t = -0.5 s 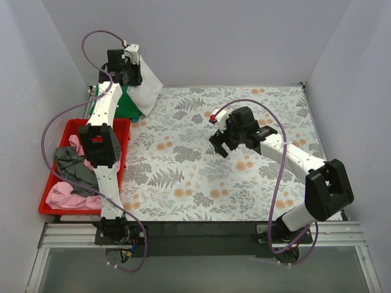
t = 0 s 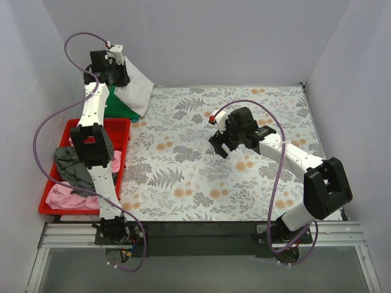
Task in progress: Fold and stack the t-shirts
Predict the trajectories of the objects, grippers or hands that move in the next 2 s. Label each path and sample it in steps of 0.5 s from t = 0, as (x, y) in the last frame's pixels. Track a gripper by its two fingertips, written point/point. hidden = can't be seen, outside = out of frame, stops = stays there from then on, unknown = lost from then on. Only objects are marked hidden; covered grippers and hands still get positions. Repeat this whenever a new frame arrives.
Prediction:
white folded t-shirt: (134, 89) (126, 93) (122, 96) (119, 98) (119, 98)
robot's left gripper: (128, 80)/(130, 80) (117, 86)/(119, 86) (102, 86)/(110, 88) (82, 72)/(101, 75) (145, 99)/(162, 103)
robot's right gripper: (216, 151)/(227, 136) (216, 154)/(227, 140) (215, 154)/(226, 139) (226, 142)/(238, 128) (250, 141)/(267, 131)

